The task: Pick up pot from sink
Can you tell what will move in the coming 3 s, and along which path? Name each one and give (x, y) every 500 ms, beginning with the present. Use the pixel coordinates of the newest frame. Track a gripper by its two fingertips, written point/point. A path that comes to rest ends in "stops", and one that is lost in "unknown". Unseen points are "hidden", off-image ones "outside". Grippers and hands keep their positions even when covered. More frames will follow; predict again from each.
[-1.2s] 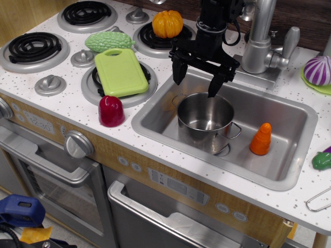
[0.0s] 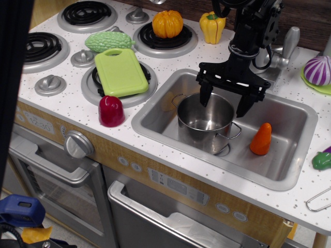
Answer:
steel pot: (205, 123) (205, 123) (205, 123) (202, 122) (197, 122) (195, 119) (204, 108)
black gripper: (204, 106)/(238, 117) (207, 107)/(241, 115) (208, 110)/(242, 118) (211, 116)/(237, 122) (214, 121)/(229, 126) (219, 123)/(225, 127) (229, 112)/(235, 118)

